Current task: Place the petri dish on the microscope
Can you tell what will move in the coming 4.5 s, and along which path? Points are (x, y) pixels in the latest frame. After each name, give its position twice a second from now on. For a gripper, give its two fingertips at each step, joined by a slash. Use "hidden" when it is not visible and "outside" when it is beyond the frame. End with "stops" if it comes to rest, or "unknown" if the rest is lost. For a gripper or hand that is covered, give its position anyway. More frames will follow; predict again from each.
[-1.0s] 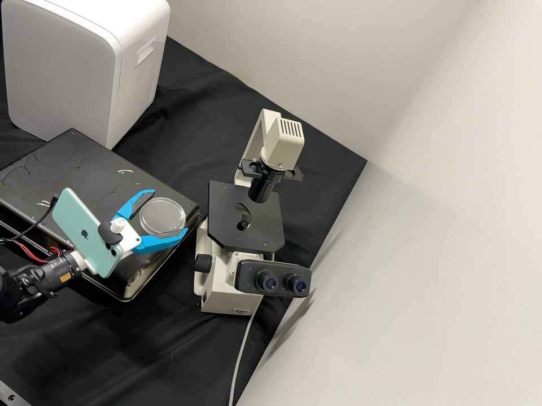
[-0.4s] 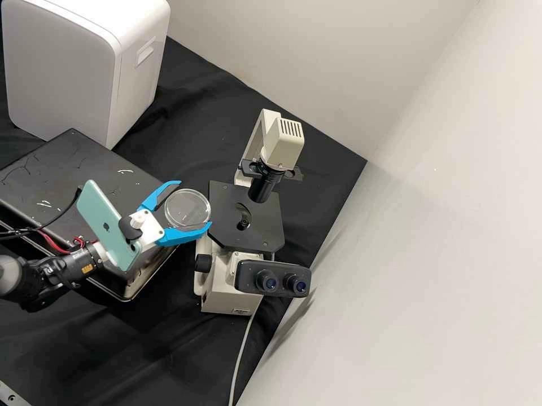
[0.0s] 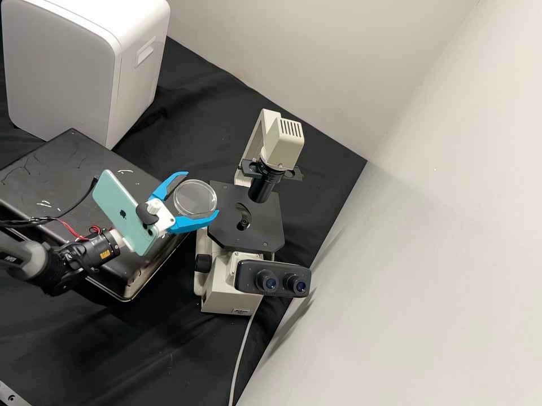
clear petri dish: (195, 199) (201, 202) (213, 210) (226, 212) (234, 210) stops
blue two-finger gripper: (188, 173)/(218, 211) (194, 177)/(224, 213) (209, 185)/(235, 221) (222, 187)/(247, 223) (230, 186)/(255, 221) (231, 185)/(257, 219) (230, 184)/(257, 221) (224, 180)/(258, 226) (216, 180)/(254, 230) (208, 182)/(248, 233)

